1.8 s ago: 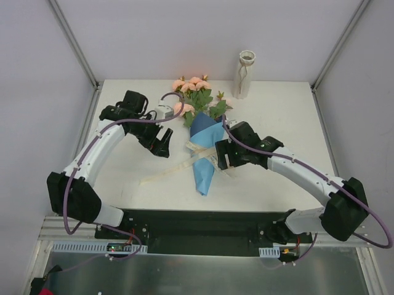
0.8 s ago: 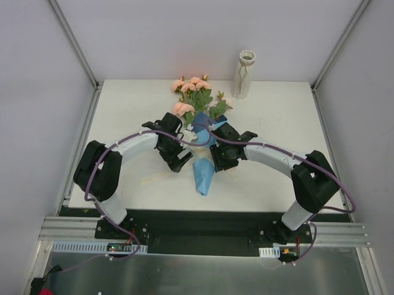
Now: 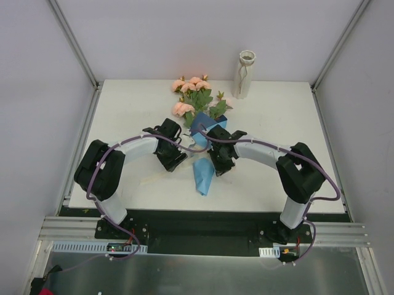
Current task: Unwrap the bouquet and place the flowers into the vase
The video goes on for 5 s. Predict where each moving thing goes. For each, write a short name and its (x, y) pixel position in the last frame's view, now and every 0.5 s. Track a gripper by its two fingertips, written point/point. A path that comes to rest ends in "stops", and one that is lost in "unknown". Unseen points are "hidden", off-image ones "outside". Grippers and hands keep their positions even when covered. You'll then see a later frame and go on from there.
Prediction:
cream ribbon: (196, 160) (192, 156) (190, 151) (196, 157) stops
robot's left gripper: (167, 161)/(172, 170) (167, 164)/(168, 164) (134, 137)/(134, 137) (89, 136)/(90, 136) (92, 129)/(116, 133) (118, 132)/(138, 138) (119, 135)/(139, 141) (120, 141)/(140, 147) stops
robot's right gripper: (217, 175)/(219, 175) (224, 165)/(224, 165) (260, 152)/(260, 152) (309, 155)/(314, 157) (269, 142)/(294, 144) (197, 184)/(212, 167) (197, 197)/(206, 178) (198, 191)/(206, 173) (199, 186)/(203, 178) (208, 173)/(208, 172) (208, 192)/(220, 177)

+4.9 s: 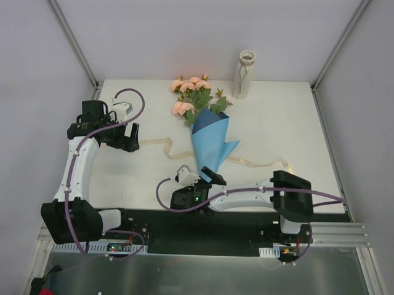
blue wrapping paper: (211, 146) (211, 146) (211, 146) (208, 146) (201, 146) (201, 151) (201, 152) (204, 152) (208, 151) (189, 161) (191, 165)
robot's left gripper: (119, 140)/(139, 146) (119, 140)/(139, 146) (119, 140)/(139, 147) (119, 140)/(138, 147) (117, 141)/(137, 148) (117, 138)/(137, 145) (118, 138)/(138, 145) (118, 138)/(138, 145) (117, 137)/(138, 145) (115, 132)/(136, 139) (133, 134)/(151, 145)
robot's right gripper: (206, 190)/(220, 175) (208, 189)/(218, 176) (207, 184)/(216, 173) (209, 176)/(211, 174) (213, 175)/(222, 173) (212, 191)/(234, 182) (204, 206)/(211, 186) (200, 189)/(206, 171) (195, 167)/(210, 155) (217, 155)/(241, 158) (276, 139)/(295, 155)

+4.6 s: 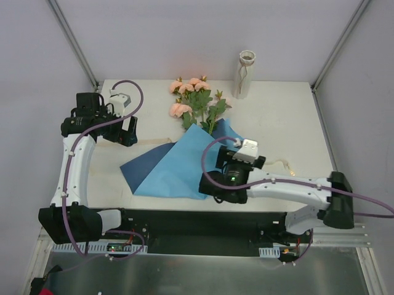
blue wrapping paper: (183, 165) (194, 165) (201, 166) (206, 167) (206, 167) (210, 168) (209, 176) (208, 187) (207, 197) stops
robot's left gripper: (117, 132)/(137, 140) (142, 136)/(158, 147) (167, 135)/(181, 145) (178, 135)/(190, 143) (184, 144)/(185, 144) (187, 134)/(187, 135) (183, 188)/(183, 190) (180, 200)/(163, 226) (172, 155)/(168, 184) (173, 152)/(173, 179) (174, 150)/(175, 178)
robot's right gripper: (228, 151)/(252, 157) (274, 139)/(295, 156) (325, 132)/(341, 155) (295, 142)/(321, 155) (287, 137)/(313, 149) (272, 128)/(297, 137) (261, 83)/(283, 92) (256, 69)/(274, 77) (253, 55)/(268, 64) (250, 57)/(262, 66) (250, 57)/(262, 66)

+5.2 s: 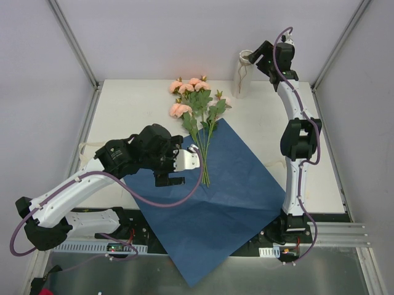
white vase: (243, 76) (244, 77) (245, 83) (245, 92) (252, 104) (258, 115) (262, 119) (264, 118) stops
robot's left gripper: (174, 151)/(175, 178) (174, 152)/(176, 179) (175, 152)/(177, 179) (177, 151)/(179, 178) (178, 152)/(180, 180) (179, 153)/(181, 180) (180, 154)/(181, 182) (181, 154)/(185, 181) (183, 135)/(193, 161) (149, 115)/(168, 129) (138, 147)/(157, 158)
robot's right gripper: (250, 57)/(261, 65) (253, 63)/(257, 66) (260, 72)/(261, 73) (258, 93)/(259, 93) (265, 98)/(266, 99) (269, 106)/(271, 107) (275, 107)/(277, 108) (272, 106)/(284, 113) (283, 93)/(302, 103) (243, 122)/(259, 122) (209, 145)/(220, 142)

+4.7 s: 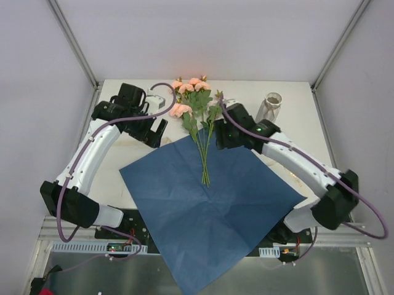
pale pink flower stem: (213, 125) (213, 125) (212, 125) (210, 125) (207, 107) (253, 64) (293, 33) (287, 43) (278, 61) (273, 75) (274, 74)
robot's left gripper: (140, 134)/(159, 145) (136, 151)/(155, 162) (136, 152)/(155, 163) (135, 153)/(154, 164) (133, 154)/(153, 165) (135, 153)/(154, 165) (135, 152)/(154, 164) (136, 151)/(155, 163) (136, 151)/(155, 163) stops
robot's right gripper: (218, 143)/(231, 140) (204, 143)/(214, 141) (208, 145)/(216, 144) (209, 143)/(210, 143) (206, 135)/(206, 135) (240, 72)/(240, 72) (290, 43)/(291, 43) (281, 57)/(281, 57) (273, 68)/(294, 68) (222, 93)/(245, 86) (200, 135)/(211, 132)

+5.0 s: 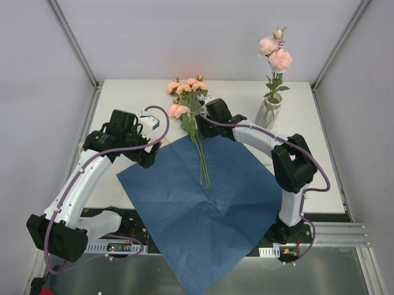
peach flower stem: (190, 134) (190, 134) (190, 134) (190, 134) (190, 134) (189, 134) (187, 118) (250, 65) (308, 33) (318, 35) (310, 43)
robot's right gripper: (199, 135)/(210, 131) (202, 138)/(207, 136) (199, 136)/(206, 134) (196, 137)/(203, 134) (190, 139)/(197, 136) (190, 144)/(196, 141) (190, 137)/(191, 137) (228, 64)/(229, 64) (303, 46)/(304, 46) (316, 40)/(317, 40) (309, 50)/(310, 50)

